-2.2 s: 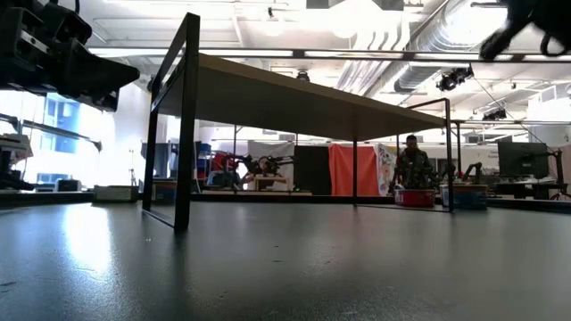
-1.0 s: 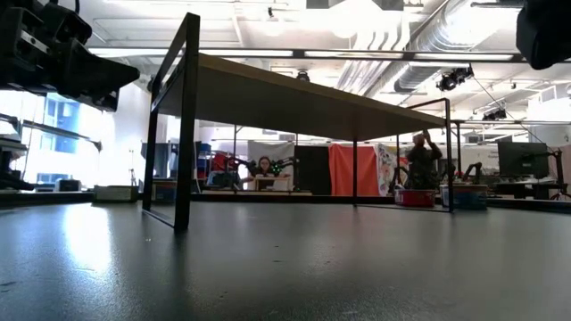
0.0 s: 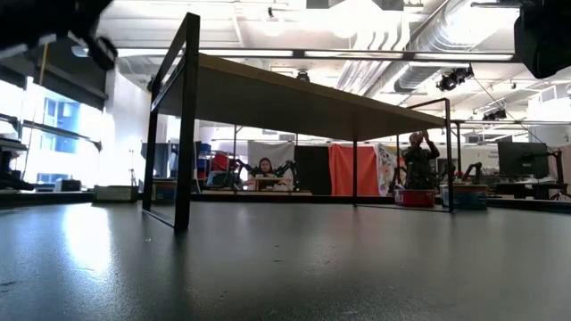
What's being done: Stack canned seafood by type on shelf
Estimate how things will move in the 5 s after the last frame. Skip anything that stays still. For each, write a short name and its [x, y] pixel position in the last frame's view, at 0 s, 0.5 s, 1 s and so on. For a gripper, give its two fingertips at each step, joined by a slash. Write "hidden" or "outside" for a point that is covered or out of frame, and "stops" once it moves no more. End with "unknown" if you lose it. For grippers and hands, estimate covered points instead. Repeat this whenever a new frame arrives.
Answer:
red albacore tuna can: hidden hidden hidden hidden [558, 227] [519, 227] [479, 227] [466, 226] [446, 209] [442, 173] [438, 168]
left gripper: outside outside outside outside [382, 42]/[364, 62] [406, 65]/[390, 83] [430, 123]/[417, 136] [419, 177]/[409, 183] [400, 187]/[390, 193] [392, 207]/[382, 216] [413, 196]/[403, 204]

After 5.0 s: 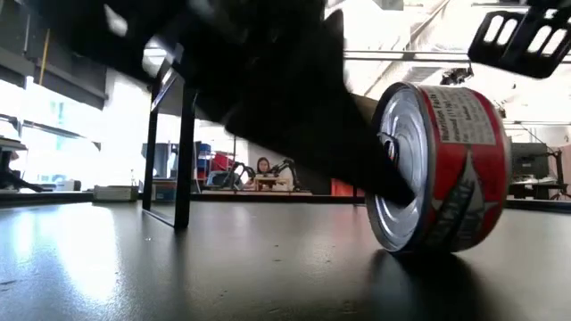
red albacore tuna can: [438, 168] [448, 169] [481, 168] [498, 167] [510, 158] [499, 116] [489, 74] [463, 45] [381, 68] [370, 76] [359, 84]
wooden shelf with black frame: [293, 114] [293, 114] [293, 114] [293, 114] [293, 114] [293, 114] [293, 114] [293, 114] [293, 114] [286, 115] [279, 116]
left gripper: [413, 196]/[403, 204] [525, 86]/[512, 103] outside outside outside outside outside outside outside outside outside
right gripper: outside outside outside outside [477, 50]/[442, 22] [487, 44]/[437, 35] [496, 37]/[432, 48] [488, 35]/[419, 57] [406, 55]/[376, 54] [391, 69]/[366, 63] [377, 83]/[356, 73]

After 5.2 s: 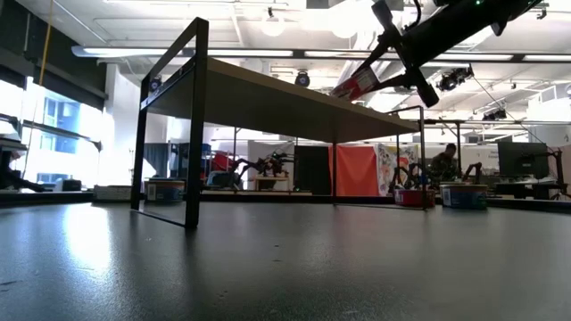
red albacore tuna can: [354, 87] [352, 90] [349, 93] [348, 96] [346, 98] [348, 100] [350, 100] hidden hidden hidden hidden
right gripper: [371, 88]/[352, 77] [364, 94]/[347, 80] [357, 100]/[343, 84] [357, 103]/[341, 88] [358, 106]/[341, 93] [364, 109]/[340, 96] [366, 109]/[336, 96] [411, 86]/[387, 67] [466, 58]/[450, 31] [511, 36]/[501, 2] outside

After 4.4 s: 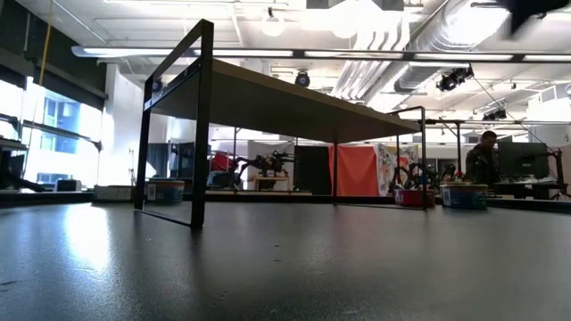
red can with barcode: hidden hidden hidden [507, 222] [490, 221] [463, 220] [464, 220] [464, 220] [464, 220] [459, 221] [451, 221]
left gripper: outside outside outside outside outside [445, 116]/[435, 126] [424, 192]/[414, 199] [417, 137]/[408, 144] [432, 155]/[422, 165] [416, 169]/[406, 177] [405, 164]/[396, 172]
right gripper: [511, 36]/[501, 2] outside outside outside outside [553, 210]/[542, 210] [528, 210]/[517, 210] [517, 209]/[506, 209] [516, 209]/[505, 209] [511, 207]/[499, 207] [502, 202]/[490, 202]

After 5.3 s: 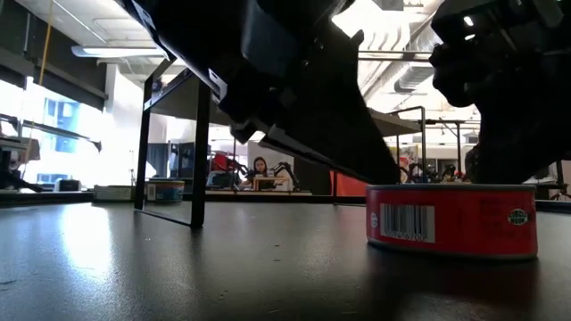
red can with barcode: [451, 221] [443, 214] [459, 162] [459, 163] [458, 165] [457, 166] [446, 167] [439, 168] [442, 168] [445, 168] [447, 168]
left gripper: [399, 180]/[390, 187] [402, 178]/[393, 185] [394, 204]/[385, 212] [415, 210]/[403, 221] [435, 215]/[422, 229] [455, 220]/[441, 237] [508, 99]/[490, 114] [550, 3]/[530, 16] outside outside outside
right gripper: [498, 200]/[486, 200] [473, 185]/[461, 185] [459, 103]/[448, 100] outside outside outside outside outside outside outside [434, 91]/[423, 96]

